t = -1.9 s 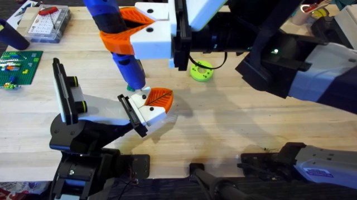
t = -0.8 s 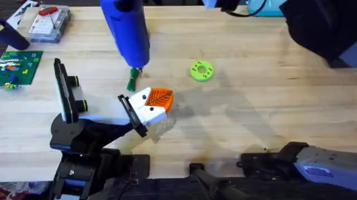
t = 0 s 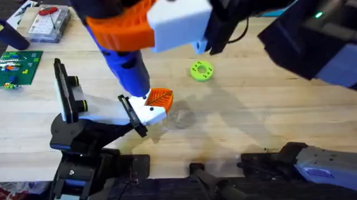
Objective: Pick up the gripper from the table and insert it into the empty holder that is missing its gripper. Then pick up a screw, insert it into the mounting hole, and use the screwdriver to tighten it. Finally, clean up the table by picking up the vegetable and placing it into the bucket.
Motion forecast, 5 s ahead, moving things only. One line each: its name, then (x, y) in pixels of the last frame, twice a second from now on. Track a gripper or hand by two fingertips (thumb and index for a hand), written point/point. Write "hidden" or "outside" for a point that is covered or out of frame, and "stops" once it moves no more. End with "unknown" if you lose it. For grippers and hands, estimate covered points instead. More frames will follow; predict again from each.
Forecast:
blue electric screwdriver: (113, 33) (119, 40) (118, 38) (118, 39) (121, 45) (123, 50) stops
robot's right gripper: (89, 19)/(89, 17) (105, 33)/(105, 32) (103, 27)/(103, 26) (103, 28)/(103, 27) (113, 47)/(113, 46) stops

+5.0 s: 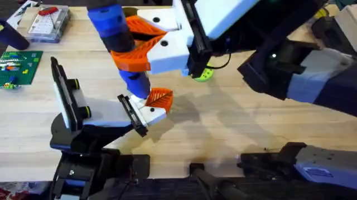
blue electric screwdriver: (122, 51) (122, 51) (122, 51) (122, 51) (124, 26) (149, 9) (204, 30) (243, 41) (257, 57) (259, 66) (259, 65)
robot's left gripper: (173, 94)/(173, 94) (173, 94)/(173, 94) (173, 94)/(173, 94) (173, 94)/(173, 94) (173, 94)/(173, 94) (173, 94)/(173, 94) (173, 94)/(173, 94) (173, 94)/(173, 94) (173, 94)/(173, 94) (169, 88)/(178, 100) (164, 82)/(183, 106)
robot's right gripper: (112, 48)/(112, 47) (113, 49)/(112, 48) (113, 49)/(113, 48) (113, 49)/(113, 48) (101, 12)/(101, 11) outside (194, 26)/(194, 25) (233, 35)/(233, 35) (248, 55)/(248, 55) (246, 73)/(250, 55) (237, 54)/(251, 23)

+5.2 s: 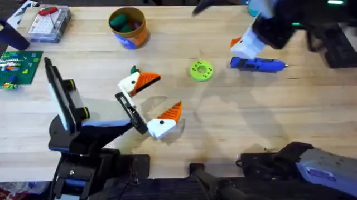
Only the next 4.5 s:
blue electric screwdriver: (259, 64) (259, 64) (259, 64) (259, 64) (259, 64) (259, 64) (259, 64) (259, 64) (258, 68) (249, 89)
human hand: outside outside outside outside outside outside outside (247, 120)/(260, 113) (249, 74)/(263, 62) (242, 97)/(257, 89)
robot's left gripper: (162, 79)/(182, 103) (140, 67)/(167, 81) (121, 61)/(150, 65) (113, 69)/(137, 69) (115, 72)/(139, 72) stops
robot's right gripper: (238, 41)/(264, 4) (263, 52)/(307, 29) (265, 76)/(306, 58) (252, 73)/(291, 61) (248, 78)/(285, 66) stops

